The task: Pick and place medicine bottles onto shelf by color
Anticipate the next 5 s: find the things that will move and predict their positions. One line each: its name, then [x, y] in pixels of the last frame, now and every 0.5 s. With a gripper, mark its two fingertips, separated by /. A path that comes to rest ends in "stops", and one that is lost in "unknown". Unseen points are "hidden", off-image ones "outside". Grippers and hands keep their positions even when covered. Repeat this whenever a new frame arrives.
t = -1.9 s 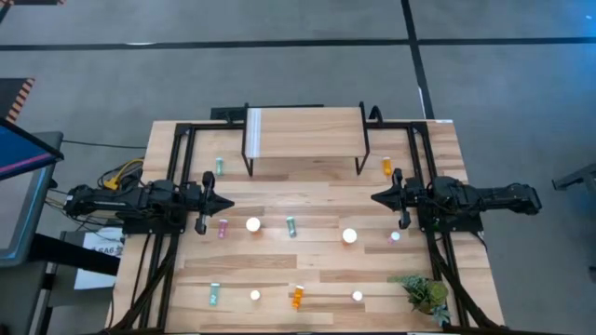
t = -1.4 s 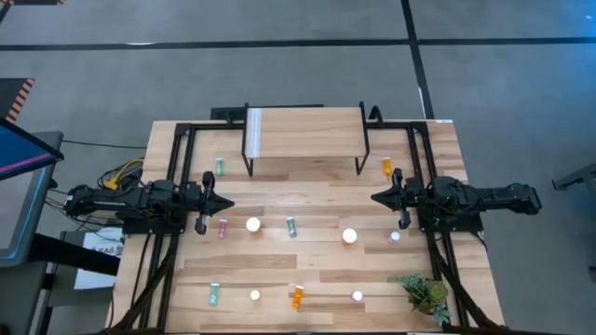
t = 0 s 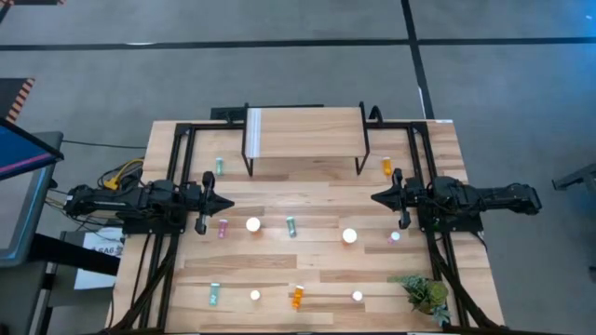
robot's left gripper: [234, 205]/[234, 205] [234, 205]/[234, 205] [234, 205]/[234, 205] [234, 205]/[234, 205] [234, 201]/[234, 201] [228, 187]/[228, 187] [256, 197]/[256, 197] [259, 210]/[258, 219] [257, 220]/[256, 232] stops

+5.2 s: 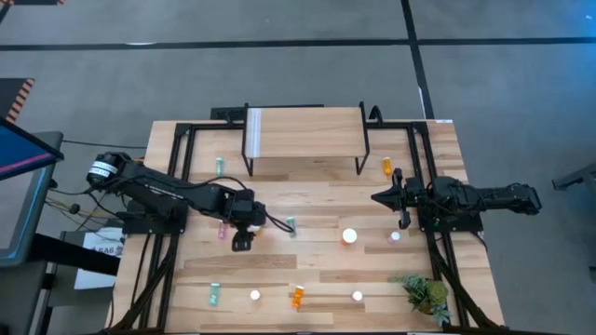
large orange pill bottle with white cap: [253, 226] [253, 226] [254, 225] [254, 223] hidden [256, 211] stops
robot's left gripper: [256, 219]/[255, 235] [253, 213]/[252, 229] [254, 215]/[253, 232] [256, 209]/[255, 226] [257, 205]/[257, 223] [259, 208]/[261, 226] [259, 202]/[265, 219] [252, 204]/[262, 219] [253, 207]/[264, 219] [248, 210]/[262, 219] [245, 210]/[258, 219]

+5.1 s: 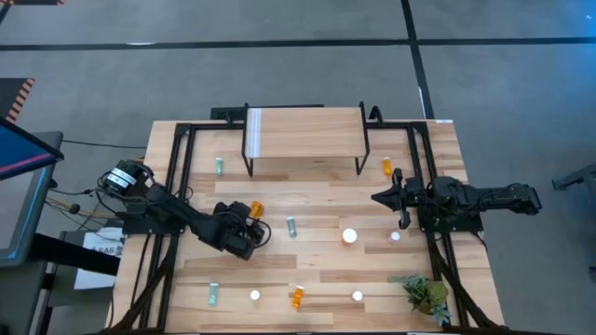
large orange pill bottle with white cap: [255, 211] [256, 211] [257, 211] hidden hidden [262, 218] [265, 221] stops
robot's left gripper: [246, 211]/[258, 219] [247, 214]/[255, 221] [247, 207]/[253, 219] [246, 192]/[249, 205] [251, 204]/[252, 218] [254, 213]/[255, 227] [257, 215]/[257, 229] stops
robot's right gripper: [371, 198]/[371, 197] [371, 198]/[371, 197] [371, 198]/[371, 197] [371, 198]/[371, 197] [371, 194]/[371, 193] [382, 183]/[382, 182] [374, 197]/[374, 196] [332, 199]/[332, 197] [289, 229]/[290, 214] [275, 230]/[277, 209] [275, 232]/[277, 211]

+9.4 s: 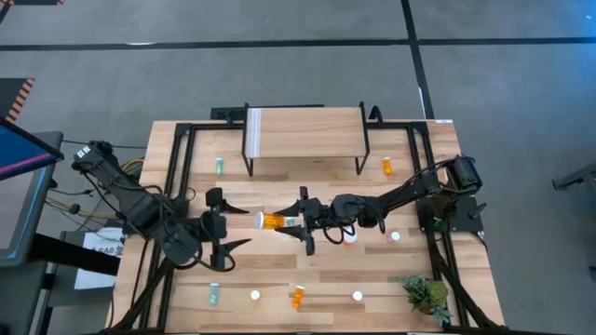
robot's left gripper: [250, 213]/[251, 237] [260, 213]/[261, 237] [255, 203]/[257, 227] [244, 206]/[243, 230] [246, 206]/[246, 228] [257, 206]/[256, 228] [262, 210]/[261, 231] [263, 207]/[262, 228] [264, 207]/[263, 229] [267, 209]/[266, 230] [267, 215]/[266, 228]

